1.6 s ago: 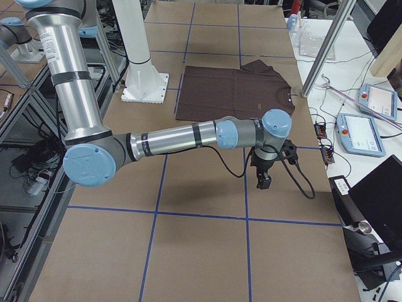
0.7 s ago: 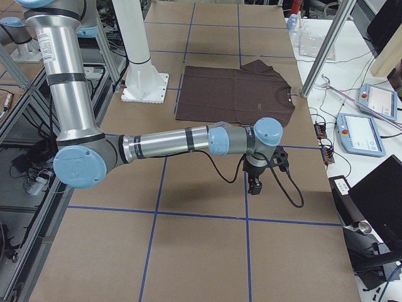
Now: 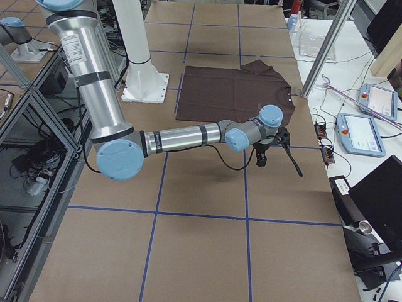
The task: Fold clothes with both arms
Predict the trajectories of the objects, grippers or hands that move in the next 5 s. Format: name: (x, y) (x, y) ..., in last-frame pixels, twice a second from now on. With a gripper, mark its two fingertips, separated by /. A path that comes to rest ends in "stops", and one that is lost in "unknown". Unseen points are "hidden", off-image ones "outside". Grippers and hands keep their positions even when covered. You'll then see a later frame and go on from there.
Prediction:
robot's left gripper: outside/(229, 0) outside/(229, 0) outside/(229, 0) outside/(229, 0) outside/(229, 0) outside outside outside/(235, 4) (248, 25)/(246, 29) (254, 44)/(255, 49) (257, 52)/(258, 57)
robot's right gripper: (256, 146)/(259, 163) (268, 132)/(266, 146) (268, 131)/(266, 143) (267, 136)/(265, 145) (265, 141)/(265, 144) (266, 134)/(266, 134) (266, 110)/(266, 111) (266, 98)/(266, 102) (267, 85)/(265, 97) (263, 91)/(260, 105) (259, 94)/(256, 108)

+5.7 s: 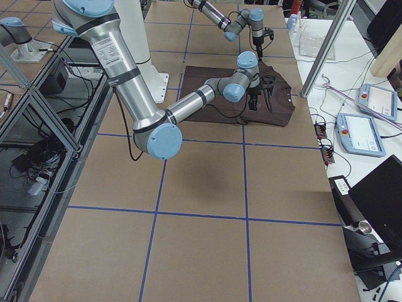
robot's left gripper: (259, 57)/(260, 62) (259, 59)/(259, 62) (260, 61)/(260, 61) (263, 64)/(263, 64) (260, 74)/(260, 74) (260, 78)/(261, 78) (253, 74)/(255, 77) (235, 60)/(237, 62) (231, 58)/(233, 59) stops
robot's right gripper: (259, 96)/(255, 110) (259, 97)/(255, 111) (259, 97)/(255, 111) (259, 97)/(255, 111) (259, 97)/(255, 111) (259, 97)/(255, 111) (246, 95)/(242, 109) (211, 95)/(203, 107) (188, 101)/(180, 111) (183, 112)/(175, 119) (180, 116)/(174, 121)

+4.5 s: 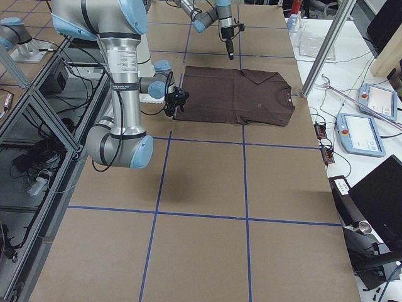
robot's left gripper: (231, 59)/(232, 60) (231, 59)/(232, 60) (230, 59)/(231, 60) (207, 64)/(209, 65) (193, 63)/(194, 65) (188, 64)/(189, 68) (187, 66)/(188, 69) (187, 67)/(188, 68) (187, 67)/(188, 68) (186, 67)/(187, 67) (173, 61)/(173, 61)
robot's right gripper: (183, 112)/(175, 119) (179, 116)/(174, 121) (176, 117)/(176, 117) (175, 112)/(175, 112) (176, 112)/(176, 112) (176, 111)/(176, 112) (176, 111)/(176, 112) (176, 112)/(176, 112) (176, 112)/(176, 112) (176, 112)/(176, 112) (173, 110)/(173, 110)

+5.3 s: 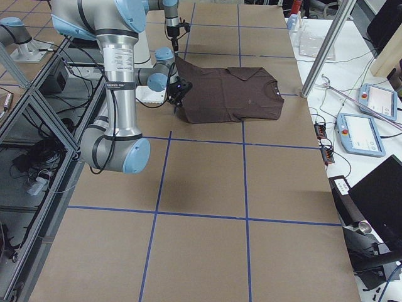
dark brown T-shirt: (227, 94) (237, 93) (245, 93) stops
robot's left gripper: (177, 58)/(177, 58) (214, 57)/(214, 58) (244, 58)/(244, 58) (256, 58)/(256, 58) (261, 61)/(261, 61) (261, 60)/(262, 62) stops
robot's right gripper: (180, 107)/(180, 107) (219, 106)/(219, 106) (256, 113)/(256, 114) (267, 117)/(267, 117) (269, 117)/(268, 118) (269, 113)/(266, 117) (243, 112)/(237, 120) (230, 116)/(223, 124) (228, 115)/(222, 123) (227, 118)/(224, 122) (226, 118)/(226, 118)

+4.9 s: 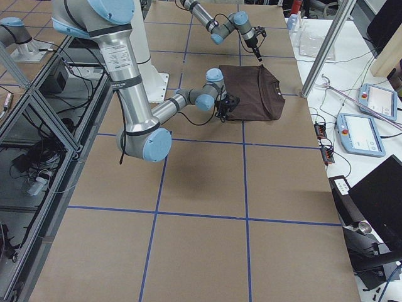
dark brown T-shirt: (250, 93) (234, 98) (218, 102) (206, 106) (206, 106) (206, 105) (207, 105) (207, 104) (222, 95) (239, 86) (239, 87)
robot's left gripper: (259, 58)/(261, 61) (253, 53)/(254, 56) (236, 53)/(237, 55) (219, 63)/(221, 65) (210, 70)/(212, 73) (208, 72)/(210, 74) (209, 73)/(209, 74) (211, 69)/(211, 69) (237, 61)/(237, 61) (271, 60)/(271, 60) (269, 55)/(271, 57)
robot's right gripper: (226, 118)/(226, 119) (206, 110)/(206, 110) (165, 105)/(165, 106) (171, 101)/(166, 109) (189, 102)/(180, 114) (193, 102)/(183, 113) (193, 102)/(184, 113) (193, 101)/(184, 112) (201, 94)/(192, 106) (209, 87)/(201, 99) (213, 86)/(204, 96)

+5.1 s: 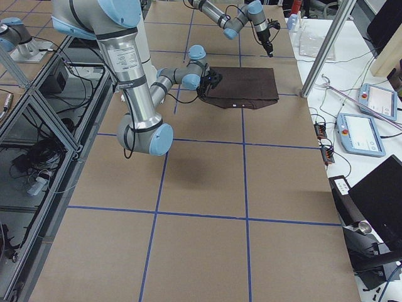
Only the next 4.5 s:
robot's left gripper: (268, 55)/(270, 56) (266, 54)/(267, 55) (265, 54)/(267, 55) (265, 54)/(267, 55) (265, 53)/(267, 55) (265, 53)/(267, 54) (263, 53)/(265, 55) (249, 54)/(250, 55) (207, 61)/(210, 62) (194, 66)/(197, 68)
robot's right gripper: (212, 86)/(203, 96) (204, 90)/(195, 98) (202, 94)/(194, 100) (202, 95)/(196, 100) (205, 94)/(200, 98) (203, 97)/(203, 97) (203, 95)/(202, 95) (201, 93)/(201, 94) (197, 93)/(197, 94) (196, 93)/(196, 93)

